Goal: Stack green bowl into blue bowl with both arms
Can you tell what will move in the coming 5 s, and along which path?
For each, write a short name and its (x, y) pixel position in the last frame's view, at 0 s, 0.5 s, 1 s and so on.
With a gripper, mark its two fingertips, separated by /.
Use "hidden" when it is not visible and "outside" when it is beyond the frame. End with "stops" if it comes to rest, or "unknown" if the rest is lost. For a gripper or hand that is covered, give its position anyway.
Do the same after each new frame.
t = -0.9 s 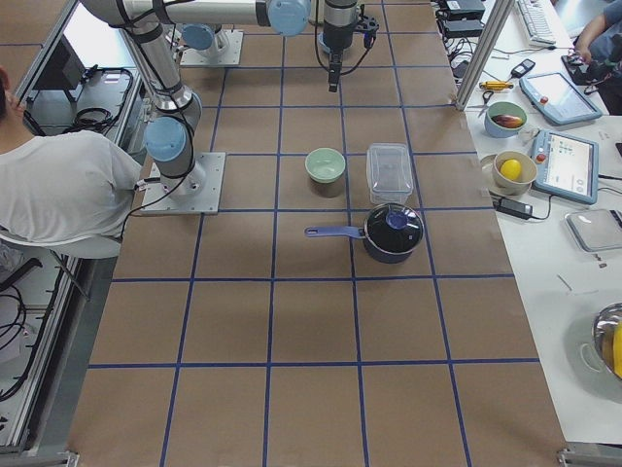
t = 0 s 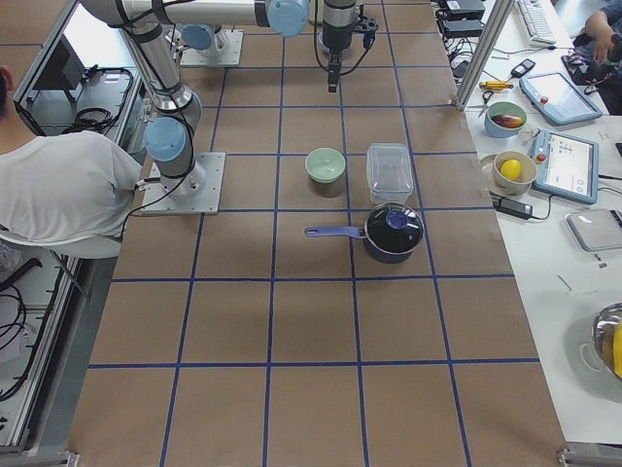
blue bowl: hidden hidden hidden hidden hidden hidden (339, 60) (337, 86) (338, 92) hidden hidden
left gripper: (332, 91)/(333, 84) (332, 91)/(333, 84) (331, 91)/(332, 84) (331, 92)/(332, 84) (331, 92)/(332, 85) (331, 92)/(332, 85) (332, 92)/(336, 86) (330, 93)/(342, 91) (319, 99)/(341, 102) (318, 132)/(333, 130) (318, 165)/(326, 158)
right gripper: outside outside outside outside outside outside (340, 55)/(340, 51) (338, 80)/(338, 76) (339, 87)/(339, 83) outside outside

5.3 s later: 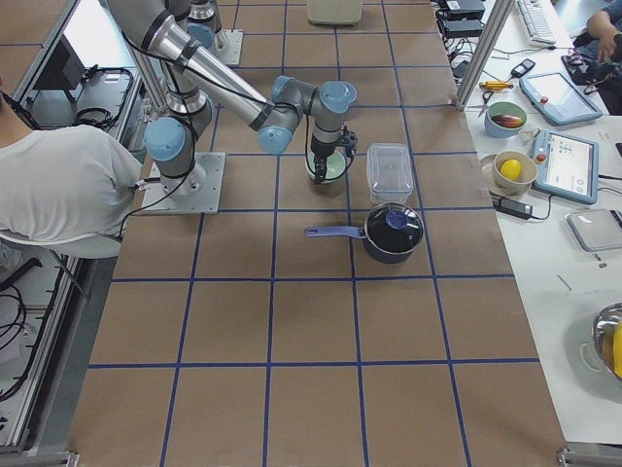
green bowl: (325, 165) (326, 163) (328, 160) (330, 156) (334, 129) (338, 101) (342, 78) (340, 85) (339, 93) stops
left gripper: (318, 183)/(322, 174) (322, 179)/(325, 172) (327, 176)/(329, 170) (332, 170)/(333, 166) (335, 142)/(336, 138) (339, 114)/(340, 110) (342, 90)/(343, 86) (344, 94)/(345, 89) (346, 97)/(347, 91) (344, 91)/(346, 84) (342, 82)/(343, 74)

